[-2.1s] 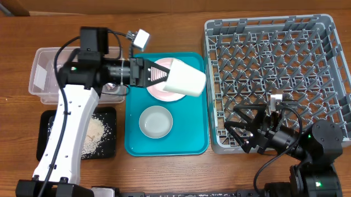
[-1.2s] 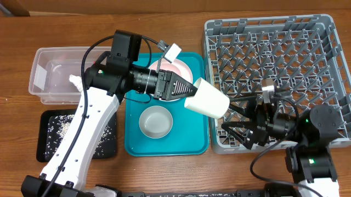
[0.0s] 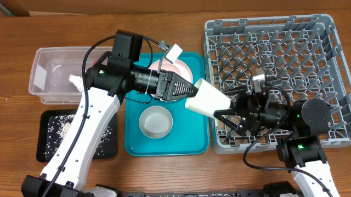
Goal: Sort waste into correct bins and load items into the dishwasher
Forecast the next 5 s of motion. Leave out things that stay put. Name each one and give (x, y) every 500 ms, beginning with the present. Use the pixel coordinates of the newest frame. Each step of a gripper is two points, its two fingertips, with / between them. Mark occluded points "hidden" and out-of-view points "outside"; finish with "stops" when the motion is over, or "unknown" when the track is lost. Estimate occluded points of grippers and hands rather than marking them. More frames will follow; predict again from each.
white cup: (208, 99) (209, 100) (208, 99) (207, 98) (206, 96) (208, 93) (231, 74) (239, 67) (232, 71) (225, 75) (223, 76)
robot's left gripper: (198, 92)/(198, 92) (200, 92)/(200, 92) (200, 91)/(200, 91) (198, 88)/(200, 90) (184, 73)/(188, 74) (171, 68)/(175, 68) (167, 70)/(173, 70) (144, 62)/(166, 58) (137, 63)/(161, 58) stops
robot's right gripper: (214, 112)/(214, 95) (215, 110)/(215, 94) (213, 109)/(213, 95) (212, 109)/(212, 95) (210, 109)/(211, 96) (207, 101)/(210, 95) (234, 75)/(250, 77) (233, 71)/(249, 72) (227, 76)/(242, 78) (225, 77)/(244, 79) (227, 73)/(237, 74)

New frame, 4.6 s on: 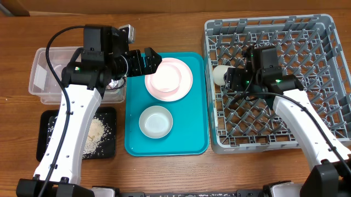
robot's right gripper: (224, 77)/(244, 79) (228, 74)/(234, 74) (228, 74)/(230, 74) (222, 72)/(226, 72) (218, 70)/(226, 71) (212, 73)/(222, 73) (188, 102)/(199, 98) (195, 113)/(208, 108) (194, 114)/(208, 109) (194, 122)/(208, 117) (194, 119)/(209, 114)

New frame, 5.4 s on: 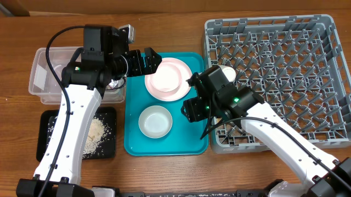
grey bowl: (155, 121) (155, 121) (155, 121) (155, 121) (156, 120) (170, 116) (195, 107) (220, 104) (228, 102) (231, 102) (236, 103)
robot's left gripper: (137, 63)/(161, 58) (135, 58)/(160, 53) (67, 59)/(93, 44) (37, 87)/(60, 65) stops
robot's right gripper: (181, 112)/(196, 107) (167, 119)/(181, 112) (143, 133)/(156, 123) (135, 139)/(147, 128) (147, 137)/(154, 131) (152, 133)/(153, 133) (170, 122)/(170, 122) (221, 106)/(221, 106) (227, 102)/(227, 102) (228, 95)/(228, 95) (242, 94)/(242, 94)

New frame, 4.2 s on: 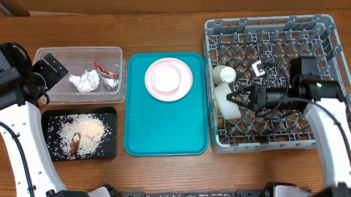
grey bowl: (227, 101) (233, 103) (239, 104) (245, 105) (252, 107) (252, 107) hidden (252, 107) stops
robot's right gripper: (227, 98)/(227, 98) (233, 95)/(233, 96) (244, 94)/(244, 94) (257, 93)/(260, 96) (272, 88)/(277, 95) (241, 71)/(253, 74) (178, 79)/(203, 71) (162, 84)/(186, 74) (167, 68)/(182, 64) (178, 74)/(187, 72) (182, 75)/(182, 75)

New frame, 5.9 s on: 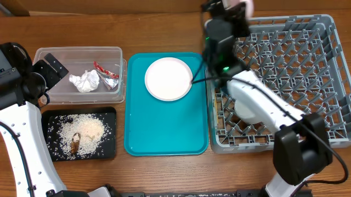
pink bowl: (240, 5) (307, 38) (298, 51) (292, 53) (284, 52) (275, 51) (275, 51) (275, 51) (275, 51) (259, 54) (257, 50)
robot's right gripper: (246, 7)/(246, 7) (312, 31)/(312, 31) (302, 44)/(302, 44) (296, 47)/(296, 47) (281, 43)/(282, 42) (239, 43)/(248, 36) (232, 41)/(247, 36) (296, 23)/(305, 25) (294, 47)/(296, 48) (272, 51)/(273, 52) (270, 46)/(271, 47)

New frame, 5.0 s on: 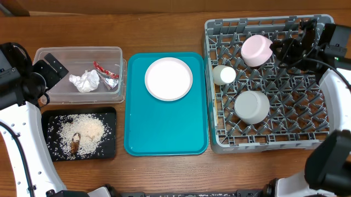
pale pink plate: (168, 79) (168, 79) (168, 79) (168, 79) (169, 79) (171, 78) (174, 73) (177, 68) (180, 63) (248, 59) (276, 66)
robot's right gripper: (270, 46)/(271, 47) (237, 52)/(239, 53) (178, 75)/(185, 73) (160, 90)/(169, 86) (157, 101)/(165, 96) (165, 101)/(170, 96) (168, 97)/(170, 96) (166, 97)/(166, 97) (172, 74)/(172, 74) (247, 56)/(247, 56) (278, 57)/(278, 57)

